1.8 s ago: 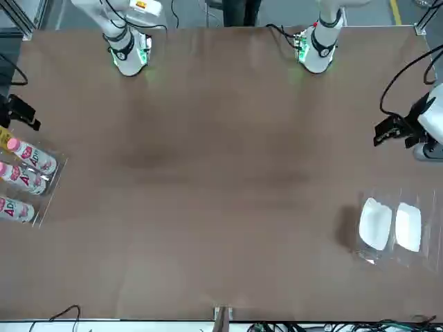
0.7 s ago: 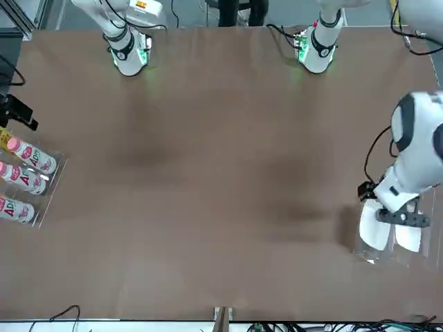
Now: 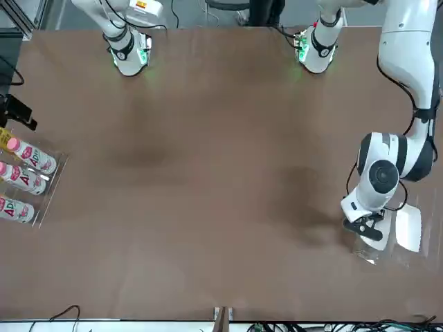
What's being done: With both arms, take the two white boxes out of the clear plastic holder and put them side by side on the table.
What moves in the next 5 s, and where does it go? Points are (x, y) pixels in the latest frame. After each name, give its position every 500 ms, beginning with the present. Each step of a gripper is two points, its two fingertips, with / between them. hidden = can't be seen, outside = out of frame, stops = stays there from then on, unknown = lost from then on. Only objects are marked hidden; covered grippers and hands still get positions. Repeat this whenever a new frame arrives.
larger white box: (375, 223) (375, 223) (367, 227) (336, 216) (267, 182) (220, 160) (202, 155) (200, 155) stops
left gripper: (35, 130)/(37, 124) (34, 129)/(36, 123) (33, 129)/(35, 123) (32, 129)/(34, 123) (31, 129)/(33, 123) (31, 129)/(33, 123) (34, 132)/(36, 126) (42, 138)/(44, 132) (50, 144)/(53, 138) (84, 161)/(86, 155) (132, 165)/(134, 159)
right gripper: (359, 223)/(377, 223) (361, 224)/(381, 224) (354, 227)/(375, 228) (323, 217)/(345, 218) (254, 183)/(274, 178) (210, 160)/(226, 151) (209, 162)/(221, 154) (245, 185)/(251, 176) (282, 207)/(281, 199) (339, 203)/(340, 195) (391, 218)/(413, 220)

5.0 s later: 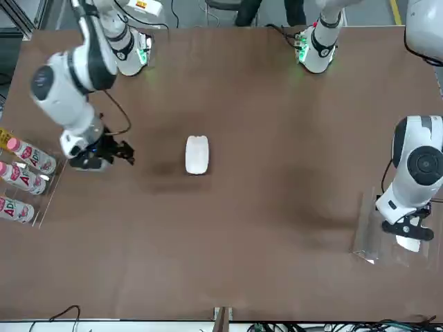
larger white box: (197, 155) (197, 155) (198, 155) (199, 155) (199, 156) (200, 156) (202, 156) (201, 160) (186, 174) (170, 186) (159, 195)
smaller white box: (408, 227) (408, 227) hidden hidden hidden hidden hidden hidden (258, 160) (227, 155) (201, 161)
left gripper: (132, 165)/(134, 159) (169, 158)/(172, 152) (181, 158)/(183, 150) (192, 157)/(194, 148) (201, 157)/(203, 147) (198, 160)/(201, 148) (193, 162)/(198, 146) (191, 165)/(197, 147) (174, 176)/(181, 162) (158, 185)/(163, 176) (147, 192)/(151, 186)
right gripper: (391, 218)/(413, 220) (396, 224)/(419, 224) (375, 215)/(399, 216) (354, 207)/(378, 207) (332, 198)/(355, 198) (308, 190)/(330, 189) (295, 187)/(316, 185) (276, 179)/(298, 176) (253, 166)/(272, 161) (218, 155)/(236, 148) (193, 157)/(212, 152)

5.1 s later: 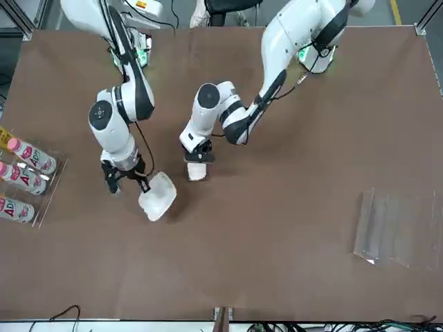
larger white box: (158, 196) (152, 206) (153, 213) (154, 217) stops
left gripper: (145, 193)/(150, 188) (137, 199)/(148, 195) (140, 204)/(152, 201) (141, 206)/(154, 205) (140, 207)/(154, 207) (139, 208)/(153, 210) (148, 210)/(158, 211) (172, 194)/(178, 189) (192, 171)/(196, 161) (195, 166)/(198, 153) (195, 167)/(196, 153)
right gripper: (189, 158)/(208, 154) (212, 168)/(227, 164) (265, 192)/(269, 184) (306, 204)/(303, 194) (320, 194)/(317, 183) (334, 179)/(333, 167) (354, 151)/(352, 137) (367, 135)/(365, 125) (371, 135)/(370, 127) (370, 142)/(369, 134) (368, 144)/(367, 136)

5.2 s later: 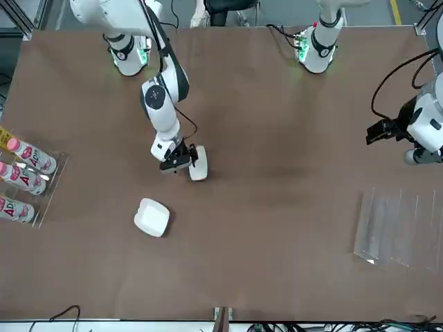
smaller white box: (198, 163) (198, 163) (198, 163) (198, 163) (178, 170) (153, 179) (127, 187) (109, 201) (104, 202) (113, 204) (117, 205)
left gripper: (195, 167)/(196, 152) (197, 168)/(198, 153) (196, 169)/(198, 151) (194, 169)/(199, 153) (169, 175)/(177, 161) (139, 182)/(151, 171) (109, 189)/(125, 181) (90, 196)/(109, 192) (87, 193)/(106, 194) (98, 194)/(116, 196) (102, 193)/(120, 196)

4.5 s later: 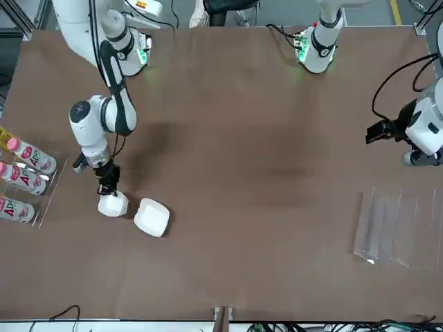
smaller white box: (113, 204) (117, 205) (121, 205) stops
left gripper: (98, 194)/(116, 196) (102, 193)/(120, 196) (106, 193)/(123, 196) (106, 193)/(123, 198) (109, 191)/(125, 198) (117, 187)/(134, 192) (118, 190)/(133, 192) (117, 194)/(130, 194) (114, 194)/(126, 194) (104, 196)/(113, 195) (87, 196)/(92, 192)

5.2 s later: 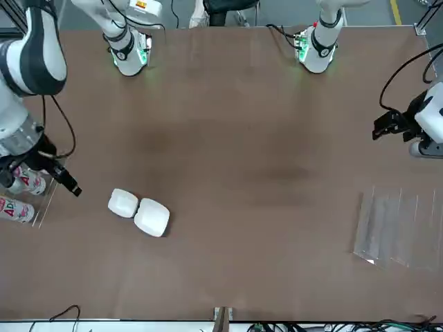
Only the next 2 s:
left gripper: (77, 196)/(82, 191) (56, 187)/(61, 181) (35, 167)/(40, 160) (30, 155)/(35, 149) (27, 153)/(31, 146)

